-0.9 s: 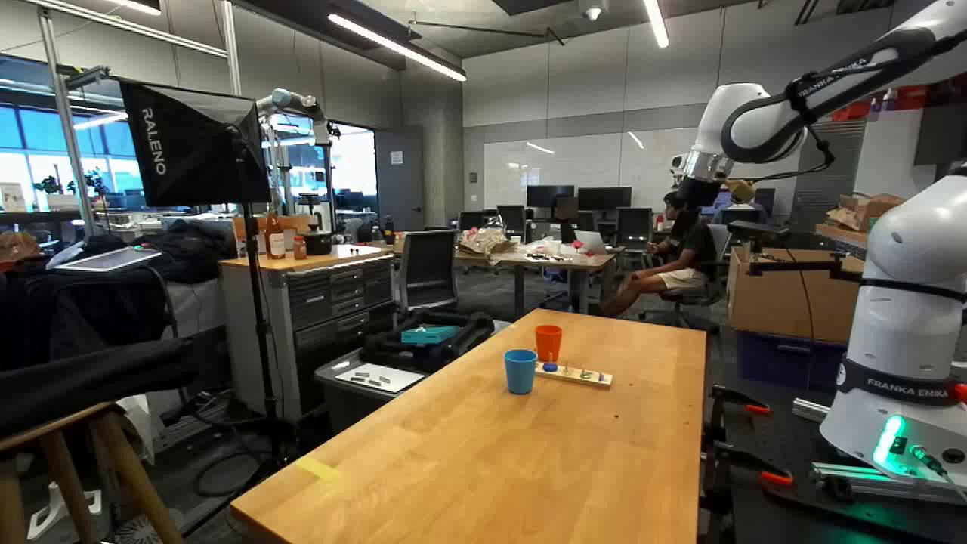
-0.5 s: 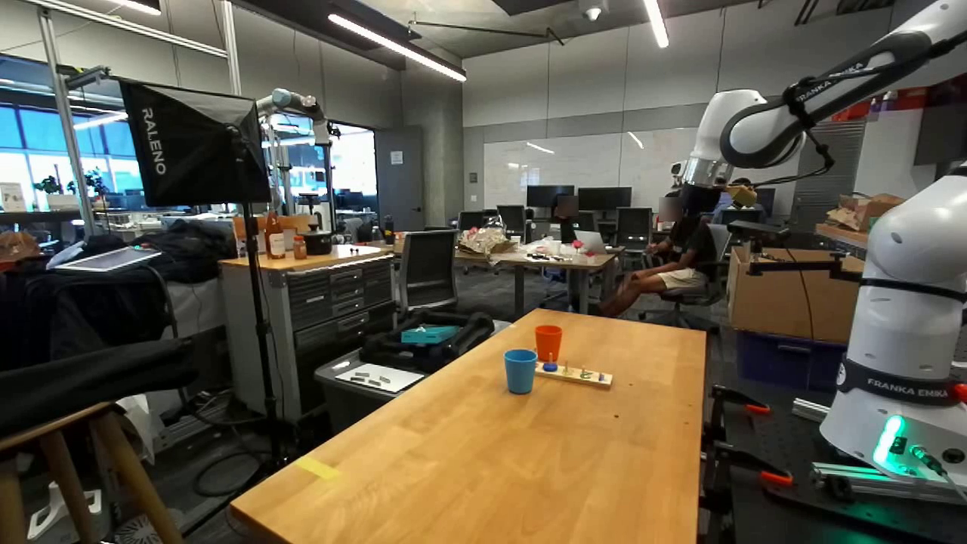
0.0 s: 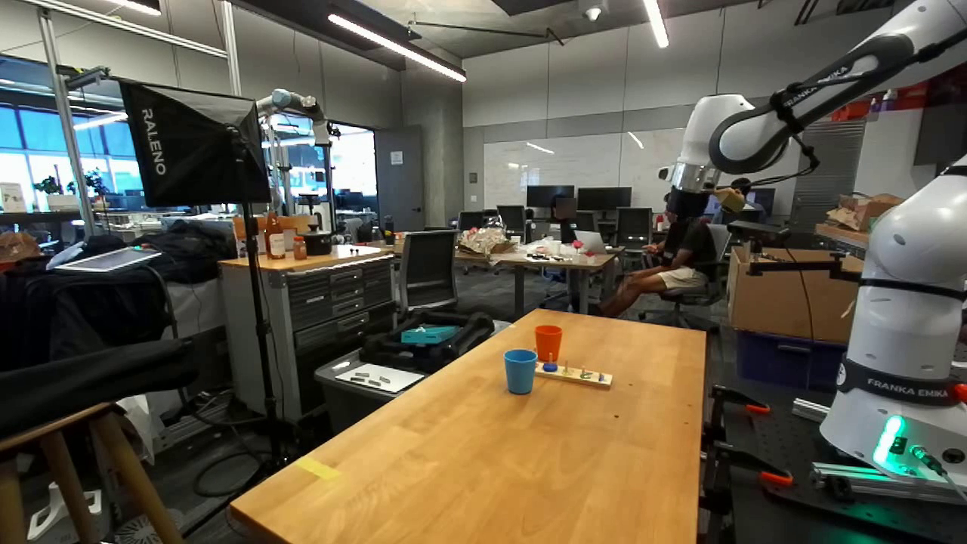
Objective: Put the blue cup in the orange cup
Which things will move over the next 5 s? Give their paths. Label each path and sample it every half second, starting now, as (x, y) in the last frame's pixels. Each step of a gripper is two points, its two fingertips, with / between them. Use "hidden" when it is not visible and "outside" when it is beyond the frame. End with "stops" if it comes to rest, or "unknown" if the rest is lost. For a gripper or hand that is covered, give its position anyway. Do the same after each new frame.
blue cup: (520, 370) (520, 370) (520, 370) (516, 371) (498, 372) (501, 373) (502, 373) (502, 373) (503, 369) (500, 341) (521, 314)
gripper: (670, 256)/(665, 266) (626, 304)/(625, 322) (583, 339)/(578, 361) (533, 355)/(522, 378) (516, 355)/(502, 377) (513, 351)/(498, 373) (507, 352)/(493, 374) (508, 375)/(501, 387) (500, 377)/(499, 378) (489, 349)/(488, 350) (518, 319)/(518, 320)

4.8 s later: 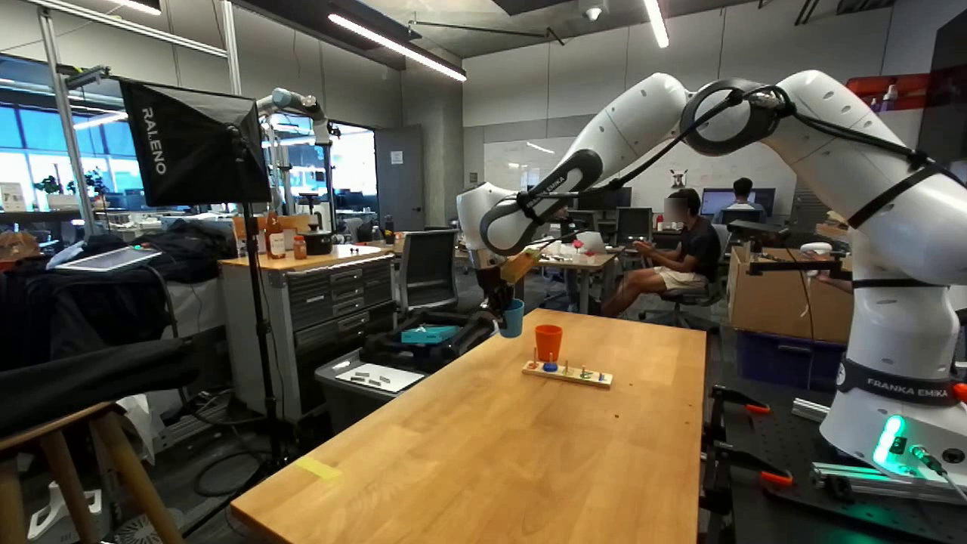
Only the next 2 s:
blue cup: (511, 317) (538, 310) (542, 318) (546, 326) (548, 334)
gripper: (504, 327)/(503, 328) (532, 316)/(531, 317) (546, 327)/(545, 328) (545, 321)/(537, 331) (527, 293)/(514, 306)

